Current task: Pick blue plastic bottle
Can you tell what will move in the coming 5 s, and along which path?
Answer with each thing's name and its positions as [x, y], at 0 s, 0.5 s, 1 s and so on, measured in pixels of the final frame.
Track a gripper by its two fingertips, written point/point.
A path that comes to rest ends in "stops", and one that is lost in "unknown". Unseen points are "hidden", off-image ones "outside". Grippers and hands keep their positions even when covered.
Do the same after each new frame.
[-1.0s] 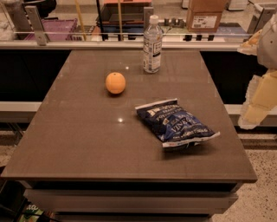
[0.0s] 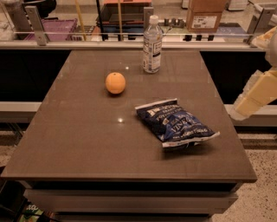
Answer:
robot gripper: [237, 118]/[232, 111] [222, 100]/[220, 94] [214, 81]/[213, 76] [209, 68]/[208, 63] [204, 67]/[203, 62] [195, 67]/[194, 62] [178, 70]/[178, 65] [165, 70]/[165, 66] [158, 66]/[158, 61] [151, 62]/[155, 54] [143, 57]/[149, 47]

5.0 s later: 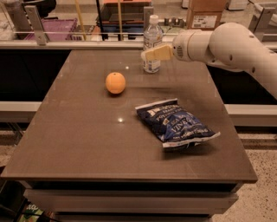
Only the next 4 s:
clear plastic water bottle: [152, 46] [152, 46] [152, 46] [150, 47] [150, 47] [150, 44] [149, 42] [150, 37] [152, 27]
robot gripper: [143, 57]/[149, 47] [139, 53]/[147, 43] [136, 49]/[145, 39] [140, 46]/[145, 41] [141, 45]/[145, 40] [141, 43]/[144, 38] [140, 41]/[144, 36] [140, 36]/[144, 32] [142, 28]/[146, 23]

